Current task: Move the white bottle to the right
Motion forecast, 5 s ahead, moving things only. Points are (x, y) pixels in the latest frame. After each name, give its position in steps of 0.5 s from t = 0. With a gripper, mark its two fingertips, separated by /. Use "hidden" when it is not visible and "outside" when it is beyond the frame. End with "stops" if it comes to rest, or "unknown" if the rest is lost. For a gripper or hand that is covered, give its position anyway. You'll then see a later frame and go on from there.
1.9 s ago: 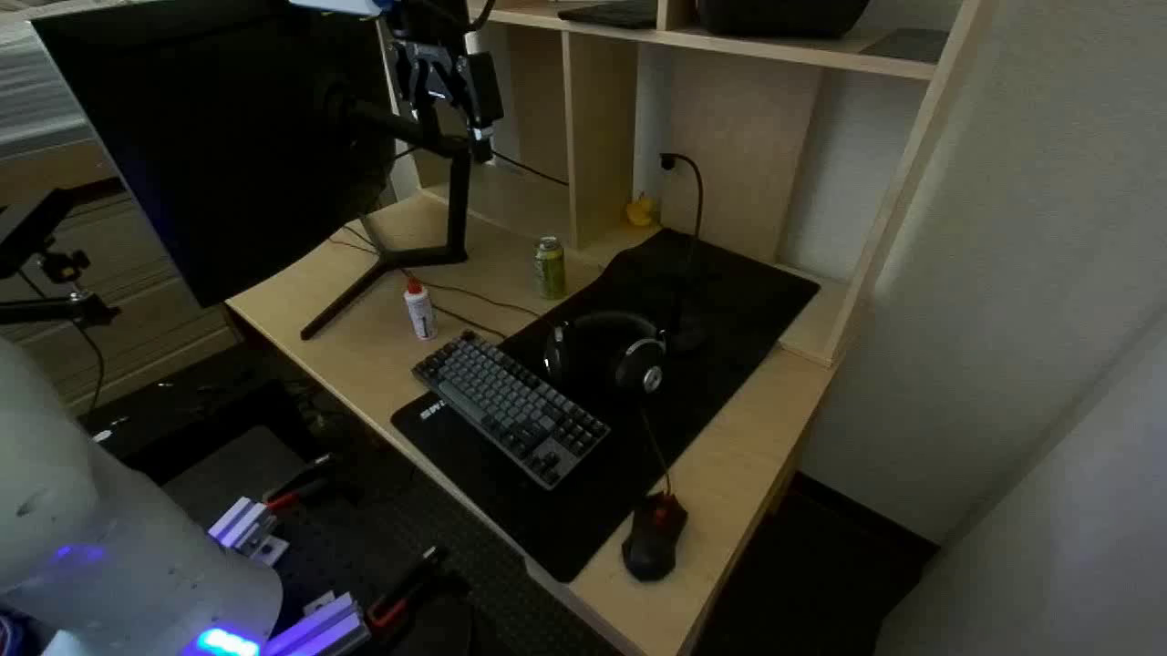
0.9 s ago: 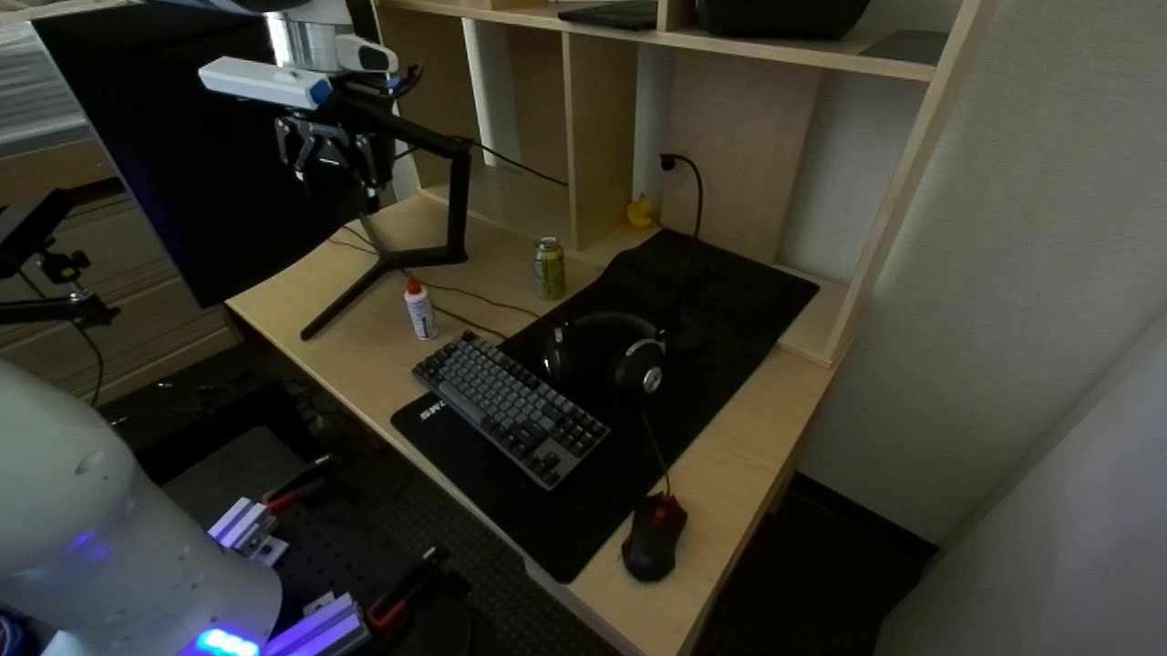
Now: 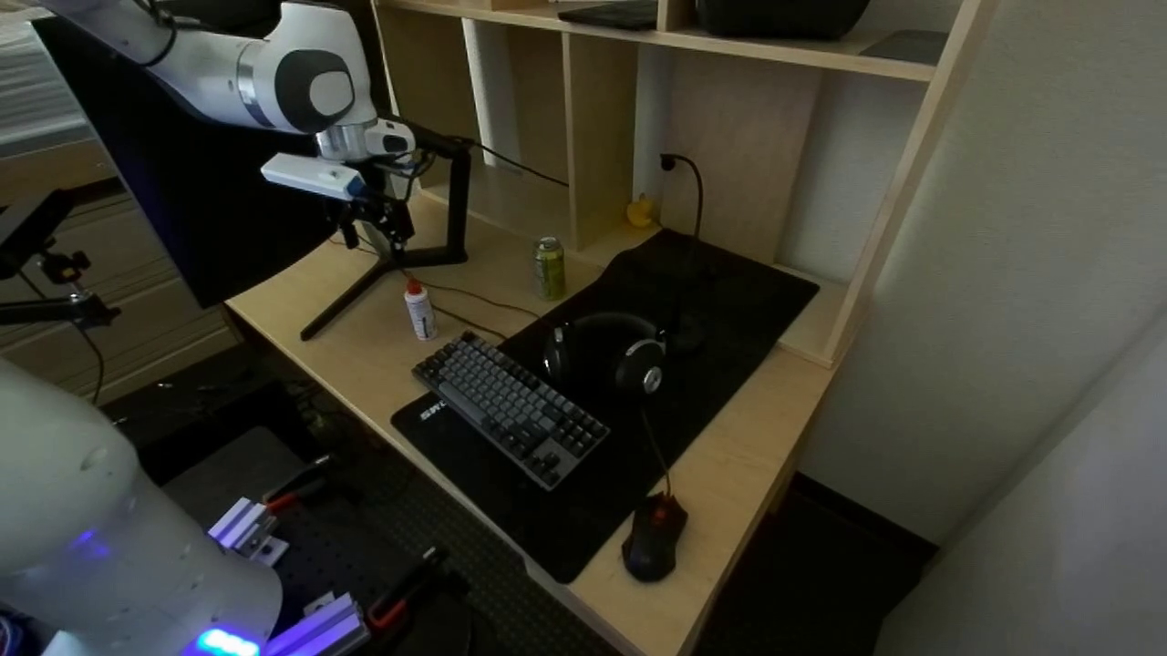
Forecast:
gripper: (400, 257)/(357, 246) (403, 275)/(365, 261) (401, 279)/(364, 264) (372, 278)/(340, 263) (384, 267)/(357, 250) (459, 235)/(434, 209) (425, 275)/(400, 248) (426, 282)/(401, 256) (427, 302)/(403, 277) (429, 308)/(405, 285) (426, 309)/(408, 291)

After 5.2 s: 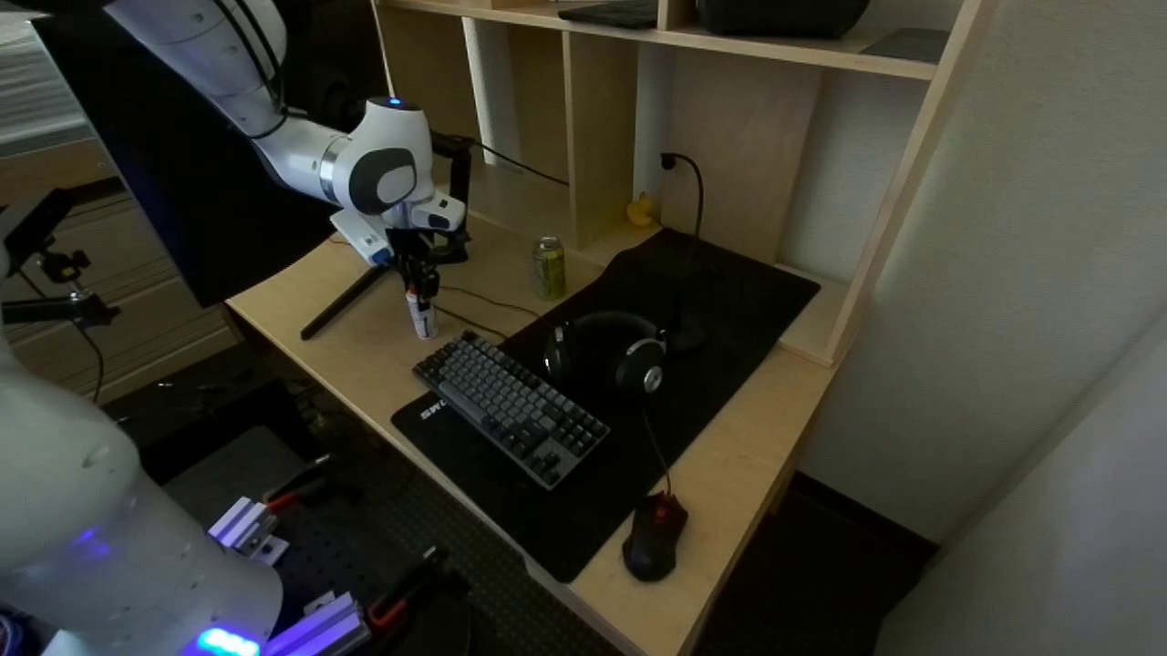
white bottle with red cap: (419, 310) (423, 303) (421, 262) (481, 241) (560, 226) (619, 239) (678, 252) (719, 262) (738, 268) (753, 263) (759, 284)
gripper: (425, 308)/(413, 295) (430, 302)/(418, 290) (425, 259)/(413, 244) (493, 230)/(485, 213) (527, 216)/(521, 197) (638, 225)/(640, 202) (659, 235)/(664, 213) (709, 259)/(719, 238) (721, 272)/(734, 252) (745, 256)/(764, 238) (747, 273)/(767, 258)

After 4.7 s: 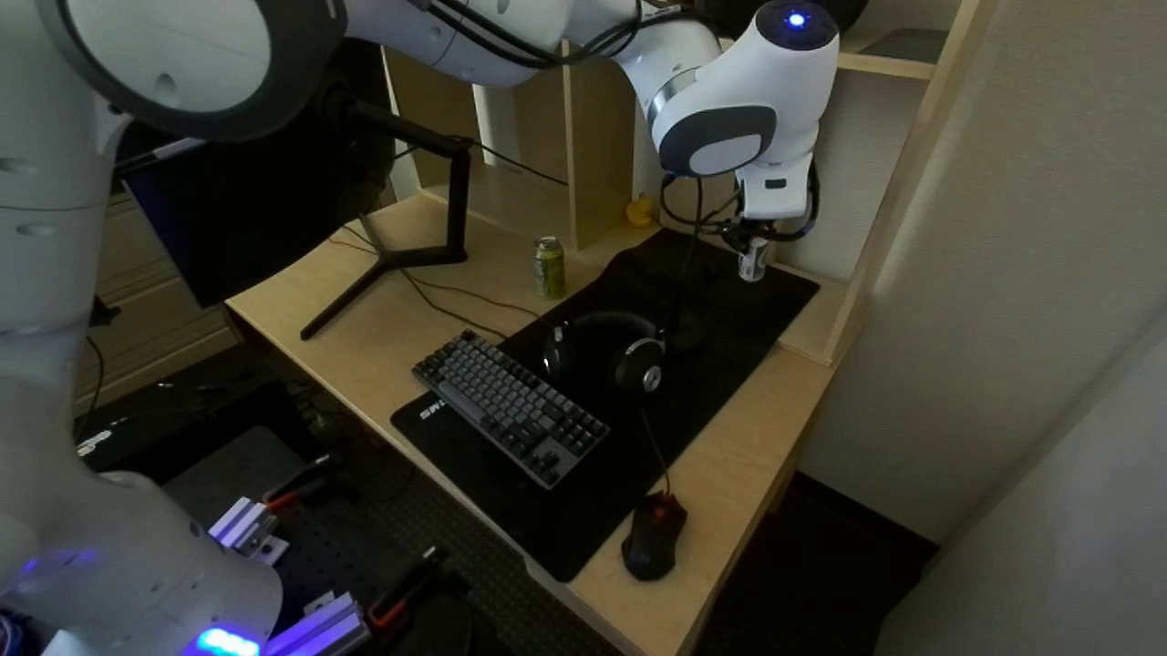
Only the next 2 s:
white bottle with red cap: (755, 251) (763, 311) (770, 359) (771, 367) (773, 374)
gripper: (745, 252)/(765, 235) (753, 306)/(774, 293) (758, 353)/(780, 342) (757, 362)/(779, 352) (761, 369)/(786, 361)

